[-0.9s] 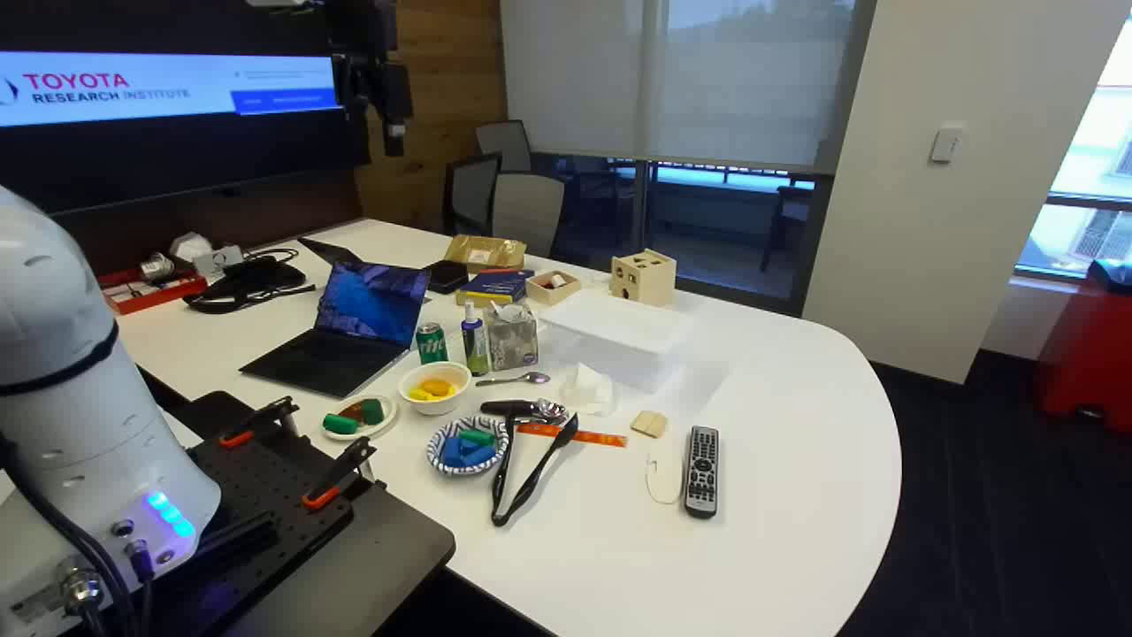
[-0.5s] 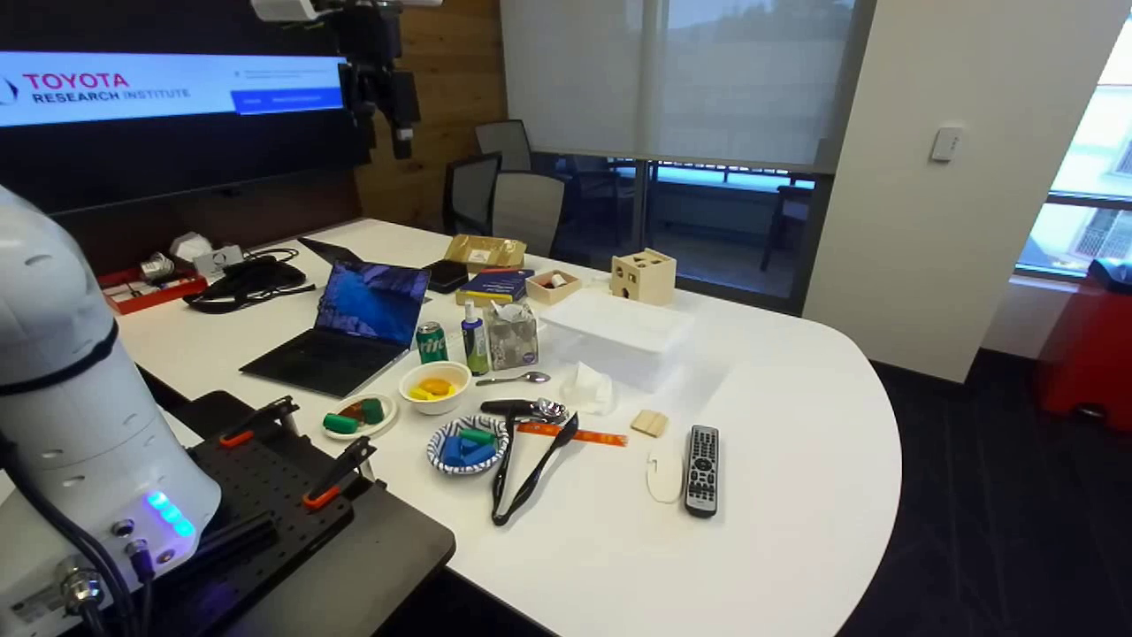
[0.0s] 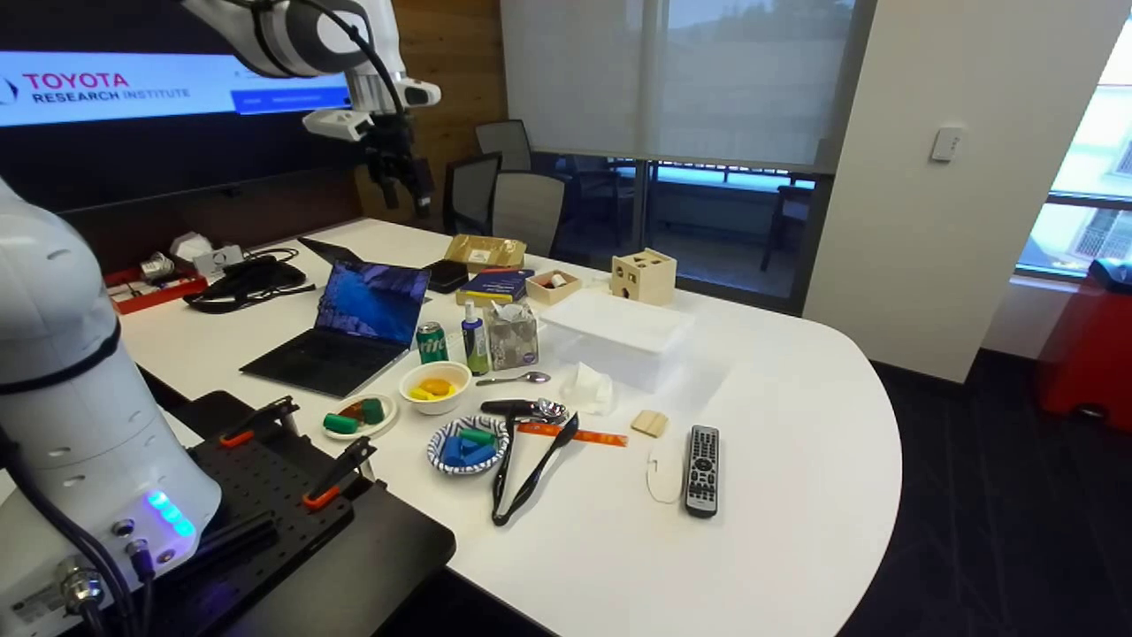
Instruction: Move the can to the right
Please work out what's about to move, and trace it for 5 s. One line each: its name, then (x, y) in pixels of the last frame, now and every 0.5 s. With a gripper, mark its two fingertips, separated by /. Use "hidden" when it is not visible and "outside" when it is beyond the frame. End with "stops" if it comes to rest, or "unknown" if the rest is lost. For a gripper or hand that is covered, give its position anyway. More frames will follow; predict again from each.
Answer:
blue and green spray bottle: (474, 341) (474, 341) (474, 341) (474, 341) (474, 341) (475, 341) (478, 339) (489, 332) (521, 342) (550, 364) (562, 380)
gripper: (425, 217)/(396, 208) (443, 272)/(416, 261) (470, 293)/(445, 283) (475, 314)/(452, 304) (480, 325)/(456, 315) (483, 330)/(466, 322) (478, 329)/(465, 323) (493, 315)/(480, 309) (524, 321)/(514, 313) (557, 350)/(552, 339) (557, 360)/(553, 348)

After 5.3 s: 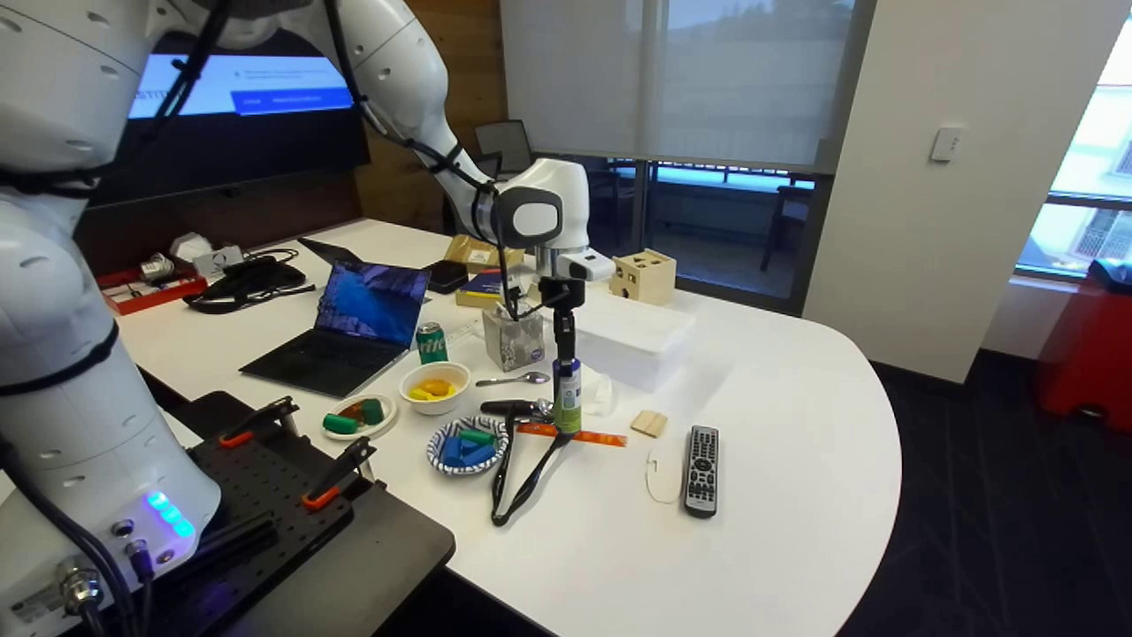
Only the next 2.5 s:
blue and green spray bottle: (566, 389) (585, 409) (597, 425) stops
gripper: (568, 374)/(565, 362) (586, 394)/(586, 380) (601, 411)/(602, 395) (604, 413)/(608, 387) (606, 381)/(607, 358) (588, 306)/(582, 293)

